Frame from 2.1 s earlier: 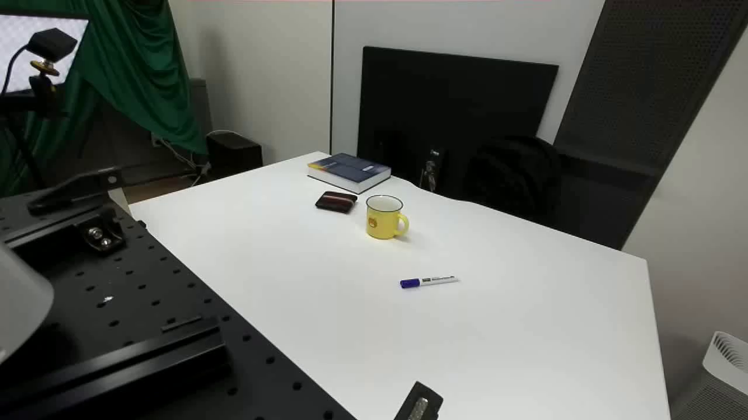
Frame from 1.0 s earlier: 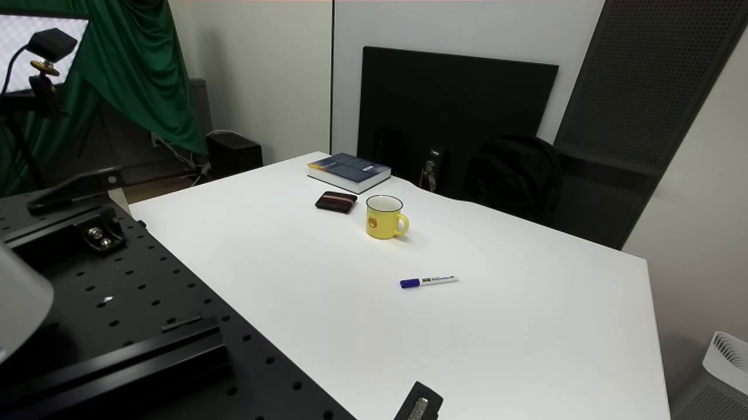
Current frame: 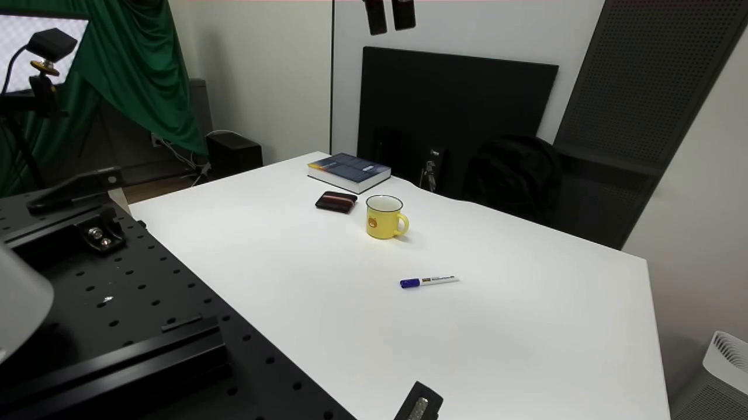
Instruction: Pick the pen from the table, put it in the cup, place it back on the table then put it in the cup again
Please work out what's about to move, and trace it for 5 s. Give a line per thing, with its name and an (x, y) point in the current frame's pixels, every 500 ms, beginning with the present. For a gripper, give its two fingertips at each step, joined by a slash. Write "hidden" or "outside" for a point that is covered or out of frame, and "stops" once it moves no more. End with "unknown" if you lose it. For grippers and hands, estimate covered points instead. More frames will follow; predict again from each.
gripper: (408, 27)/(383, 32) (413, 83)/(390, 78) (414, 83)/(392, 78) (414, 85)/(391, 80) (426, 122)/(403, 112) (456, 172)/(432, 157) (460, 201)/(443, 183) (446, 234)/(435, 211) (441, 251)/(429, 226) (441, 250)/(429, 226) (424, 258)/(414, 233)

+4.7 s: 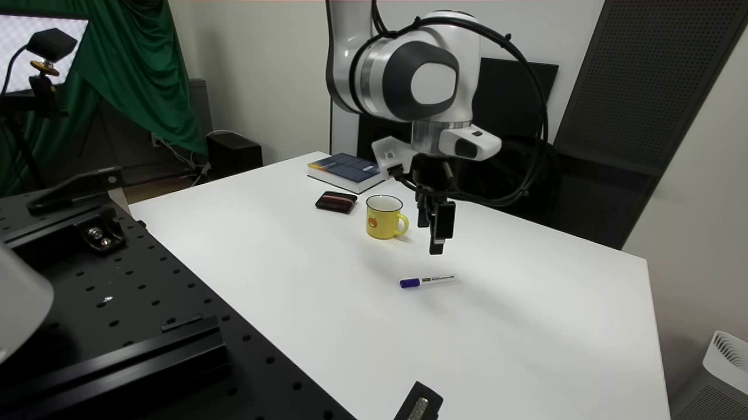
white marker pen with blue cap: (429, 281) (429, 281) (429, 281) (429, 281) (429, 281) (429, 281) (429, 281) (433, 280) (434, 268) (424, 234) (400, 202)
gripper: (437, 251)/(425, 227) (418, 266)/(410, 240) (427, 272)/(419, 247) (422, 284)/(413, 259) (423, 292)/(412, 267) (421, 295)/(410, 270) (418, 292)/(410, 273) (422, 288)/(418, 281) (428, 277)/(425, 272) (417, 241)/(413, 237) (393, 206)/(389, 203)

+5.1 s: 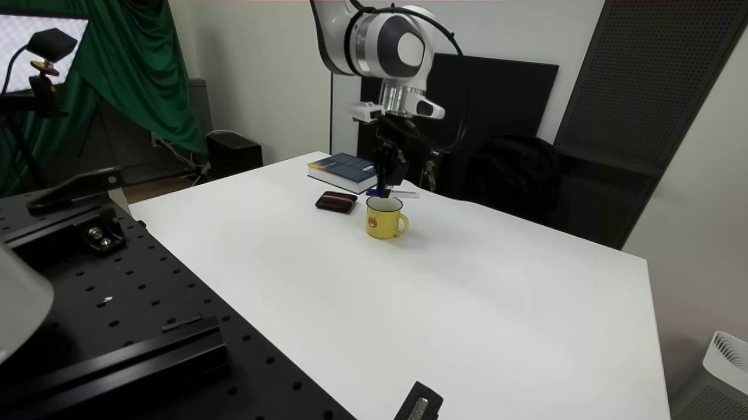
white marker pen with blue cap: (393, 194) (370, 177) (367, 176) (368, 179) (373, 190) (375, 200) (378, 209) stops
gripper: (385, 198)/(382, 195) (363, 180)/(360, 177) (360, 177)/(358, 173) (362, 180)/(359, 176) (366, 191)/(364, 187) (368, 200)/(367, 196) (368, 207)/(366, 201) (372, 203)/(367, 188) (381, 198)/(368, 182) (396, 210)/(376, 195) (391, 211)/(369, 194)

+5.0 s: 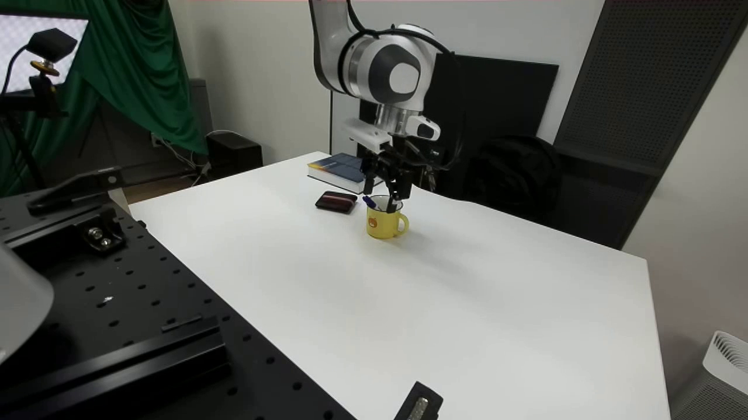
gripper: (391, 211)/(369, 194) (387, 206)/(364, 189) (382, 199)/(360, 181) (382, 196)/(359, 178) (383, 191)/(359, 175) (378, 206)/(353, 191) (378, 206)/(354, 191) (383, 206)/(359, 193) (384, 203)/(359, 191) (381, 205)/(365, 198) (377, 204)/(371, 201)

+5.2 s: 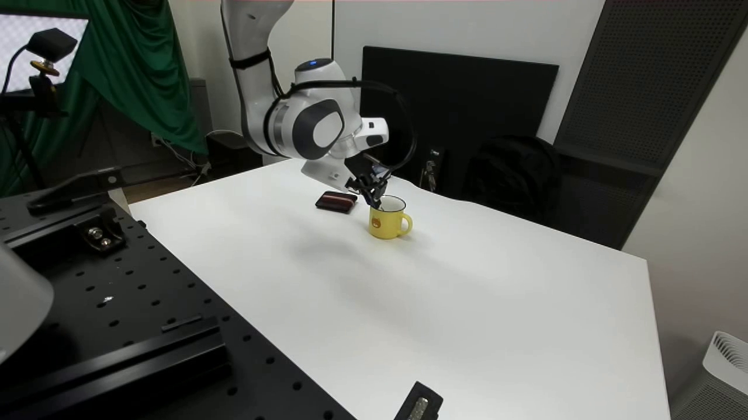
white marker pen with blue cap: (383, 212) (388, 207) (393, 199) (382, 176) (370, 152) (337, 185) (324, 221) (330, 234) stops
gripper: (377, 204)/(372, 201) (385, 201)/(379, 199) (389, 190)/(383, 187) (390, 168)/(385, 165) (375, 146)/(369, 142) (342, 179)/(337, 174) (321, 221)/(316, 215) (327, 244)/(318, 233) (343, 248)/(323, 226) (372, 231)/(350, 211) (371, 226)/(347, 210)

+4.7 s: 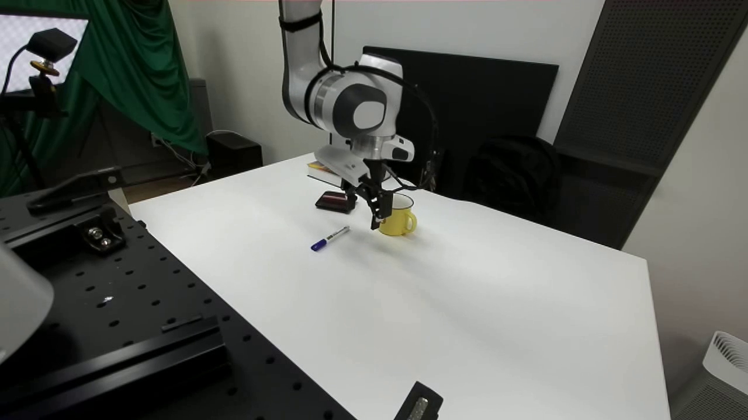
gripper: (375, 227)/(352, 210) (370, 225)/(346, 211) (373, 223)/(348, 210) (375, 224)/(350, 212) (372, 230)/(347, 218) (364, 231)/(340, 219) (358, 232)/(335, 220) (351, 236)/(327, 223) (346, 240)/(323, 227) (342, 244)/(325, 235) (343, 243)/(337, 240)

